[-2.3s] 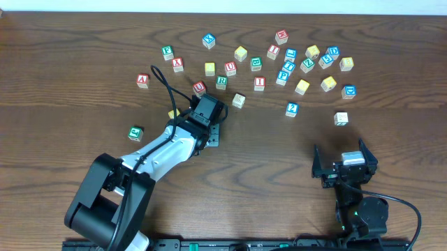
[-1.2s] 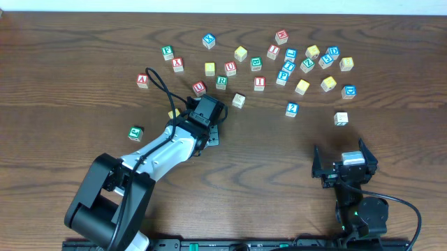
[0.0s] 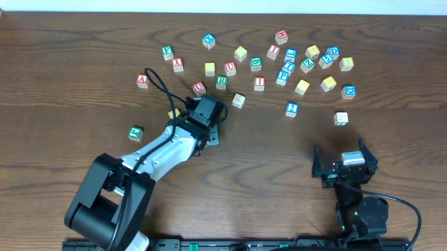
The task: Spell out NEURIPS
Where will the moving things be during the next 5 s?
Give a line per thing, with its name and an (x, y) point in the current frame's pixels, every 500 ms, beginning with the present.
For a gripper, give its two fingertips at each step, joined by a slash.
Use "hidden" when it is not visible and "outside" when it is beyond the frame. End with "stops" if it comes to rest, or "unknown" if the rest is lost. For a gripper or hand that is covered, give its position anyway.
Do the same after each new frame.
robot's left gripper: (195, 133)/(208, 132) (195, 132)/(208, 132) (195, 132)/(208, 132) (196, 125)/(209, 125) (196, 99)/(212, 98) (188, 79)/(206, 76) (191, 65)/(208, 62) (182, 61)/(198, 55) (186, 60)/(201, 54) (188, 76)/(202, 70) (194, 87)/(206, 82)

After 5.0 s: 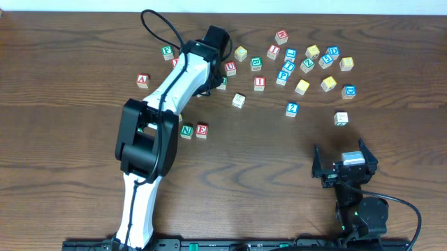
robot's left gripper: (194, 87)/(206, 82) (193, 87)/(205, 83) (192, 88)/(204, 84) (192, 90)/(205, 86) (192, 91)/(204, 87) (194, 91)/(203, 88) (194, 91)/(202, 88) (194, 90)/(203, 88) (194, 81)/(202, 80) (195, 80)/(204, 79) (211, 100)/(219, 102)

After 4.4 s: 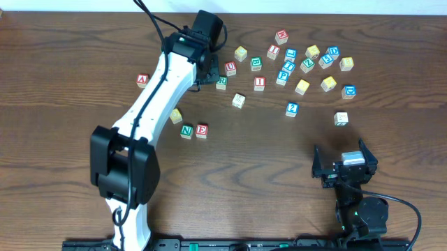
robot's left gripper: (196, 76)/(204, 75) (203, 95)/(211, 95) (223, 124)/(231, 125) (219, 129)/(227, 131) (219, 130)/(226, 131) (215, 129)/(223, 130) (211, 128)/(218, 129) (211, 129)/(218, 130) (211, 131)/(219, 132) (212, 132)/(219, 133) (210, 134)/(220, 135)

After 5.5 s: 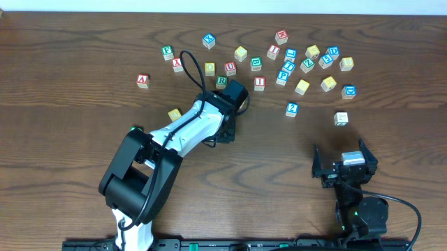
robot's left gripper: (210, 135)/(220, 136) (211, 134)/(222, 135) (211, 133)/(222, 135) (210, 133)/(223, 135) (210, 133)/(223, 135) (209, 130)/(223, 131) (209, 121)/(223, 123) (206, 116)/(225, 118) (202, 91)/(224, 92) (211, 87)/(232, 90) (212, 87)/(233, 90)

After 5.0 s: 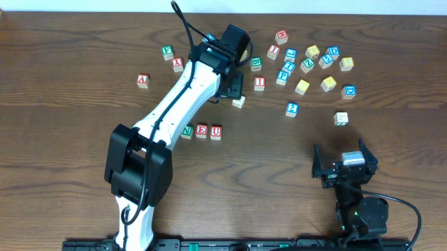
robot's left gripper: (212, 87)/(233, 90) (216, 93)/(235, 97) (215, 88)/(235, 91) (212, 80)/(230, 82) (214, 77)/(232, 80) (212, 78)/(230, 80) stops

